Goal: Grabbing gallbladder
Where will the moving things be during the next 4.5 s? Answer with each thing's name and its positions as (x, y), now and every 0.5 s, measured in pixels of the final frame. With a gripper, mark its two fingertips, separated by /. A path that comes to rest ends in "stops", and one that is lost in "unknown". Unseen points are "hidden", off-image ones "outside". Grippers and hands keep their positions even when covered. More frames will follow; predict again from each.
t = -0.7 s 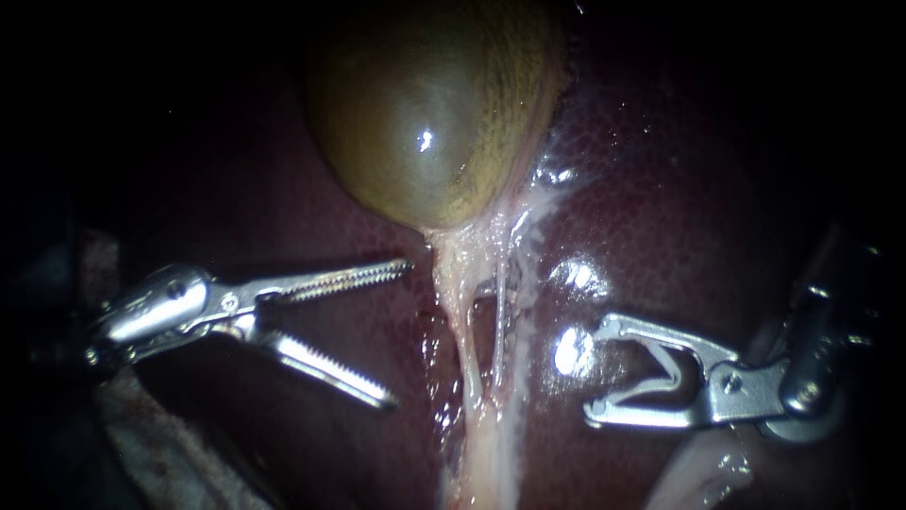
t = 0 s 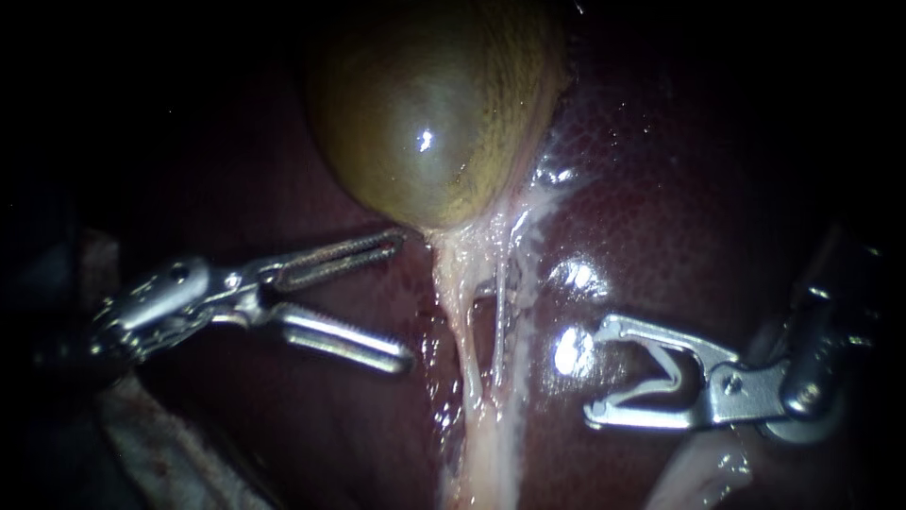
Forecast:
left gripper: (402, 235)/(409, 363) (409, 233)/(434, 319) (418, 233)/(458, 284) (438, 243)/(475, 280) (457, 251)/(480, 264) (466, 249)/(473, 252) (462, 252)/(469, 255) (432, 262)/(439, 265) (423, 254)/(430, 256) (423, 252)/(430, 255)

